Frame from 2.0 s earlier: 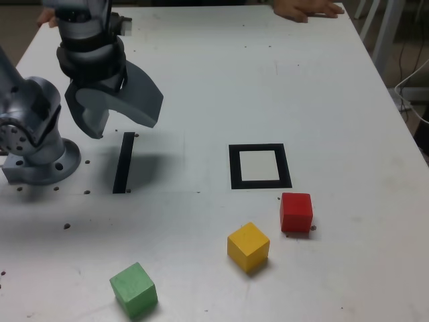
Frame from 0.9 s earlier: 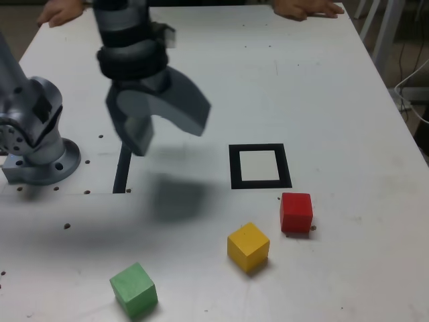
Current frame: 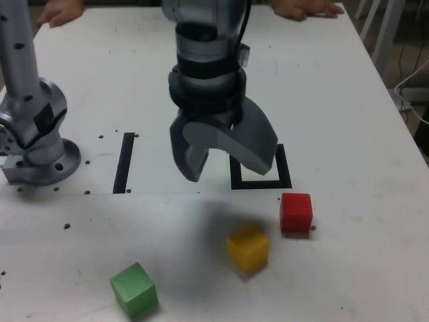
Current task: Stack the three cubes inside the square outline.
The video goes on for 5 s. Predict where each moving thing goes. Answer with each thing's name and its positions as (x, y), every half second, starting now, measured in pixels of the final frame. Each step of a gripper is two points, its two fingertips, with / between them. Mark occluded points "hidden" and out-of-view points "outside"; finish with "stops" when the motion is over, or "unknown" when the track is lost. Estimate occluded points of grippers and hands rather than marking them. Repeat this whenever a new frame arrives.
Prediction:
red cube: (296, 213) (296, 213) (296, 213) (296, 213) (296, 213) (290, 212) (283, 212) (275, 198) (263, 164) (258, 149) (258, 153)
gripper: (270, 184)/(203, 169) (302, 194)/(233, 179) (318, 211)/(249, 194) (333, 230)/(265, 211) (321, 227)/(264, 210) (318, 231)/(271, 216) (294, 223)/(269, 215) (288, 220)/(271, 215) (273, 170)/(256, 166) (264, 157)/(249, 155) (264, 172)/(249, 169)

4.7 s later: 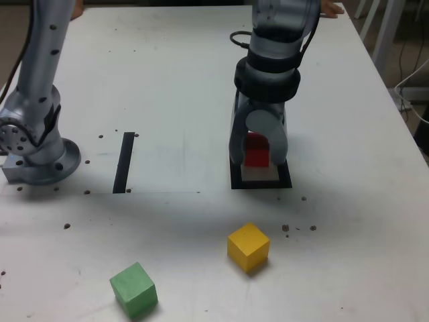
red cube: (257, 149) (259, 155) (261, 162) (254, 158) stops
gripper: (263, 160)/(248, 158) (266, 176)/(250, 173) (273, 173)/(253, 170) (295, 172)/(237, 161) (305, 166)/(242, 156) (288, 191)/(222, 181) (282, 201)/(212, 187) (278, 238)/(206, 229) (289, 244)/(219, 244) (283, 244)/(225, 249) (268, 245)/(226, 251)

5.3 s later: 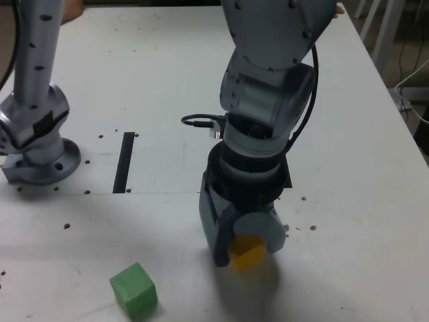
yellow cube: (245, 249) (241, 248) (229, 215) (233, 176) (253, 141) (255, 135) stops
gripper: (259, 247)/(226, 252) (249, 247)/(228, 248) (244, 216)/(220, 215) (246, 179)/(224, 177) (267, 137)/(248, 135) (263, 140)/(244, 137) (272, 140)/(254, 138) (265, 143)/(247, 140) (265, 141)/(247, 139) (266, 141)/(248, 139) (280, 143)/(247, 138)

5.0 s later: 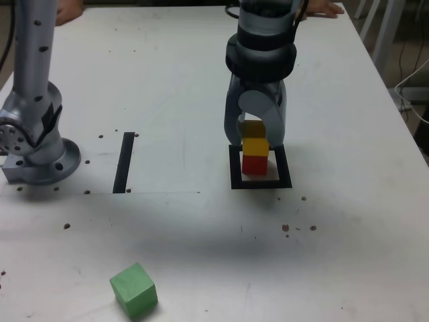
green cube: (134, 290) (134, 290) (134, 290) (134, 290) (134, 290) (134, 290) (134, 290) (135, 290) (140, 292) (141, 293) (139, 279)
gripper: (280, 143)/(247, 138) (283, 141)/(246, 135) (297, 135)/(234, 124) (290, 140)/(225, 129) (259, 161)/(189, 148) (208, 211)/(133, 195) (170, 253)/(88, 246) (186, 274)/(106, 284) (187, 293)/(119, 308) (171, 292)/(118, 304) (147, 277)/(124, 282)

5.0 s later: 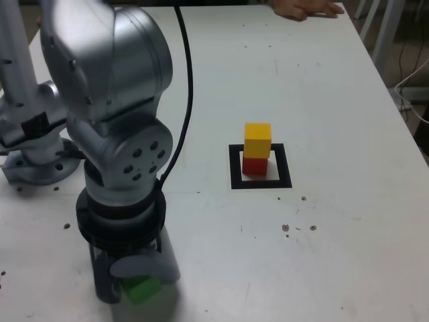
green cube: (139, 279) (145, 253) (154, 212) (190, 140) (218, 108) (233, 106) (249, 103) (256, 106) (257, 112) (257, 118) (257, 121)
gripper: (147, 277)/(124, 282) (150, 248)/(134, 251) (157, 207)/(143, 208) (197, 137)/(184, 135) (228, 109)/(215, 107) (244, 106)/(230, 105) (256, 101)/(242, 100) (263, 111)/(249, 109) (260, 114)/(247, 112) (262, 120)/(247, 118) (275, 125)/(248, 122)

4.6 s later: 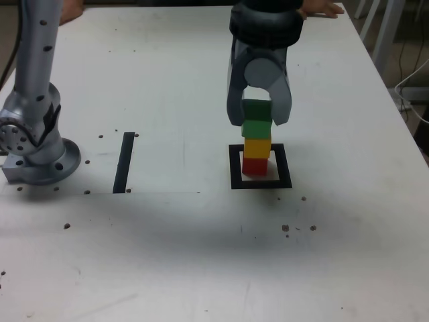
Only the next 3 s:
gripper: (263, 122)/(248, 120) (285, 127)/(246, 122) (307, 125)/(243, 116) (301, 118)/(237, 110) (302, 119)/(237, 111) (272, 116)/(205, 106) (183, 118)/(118, 105)

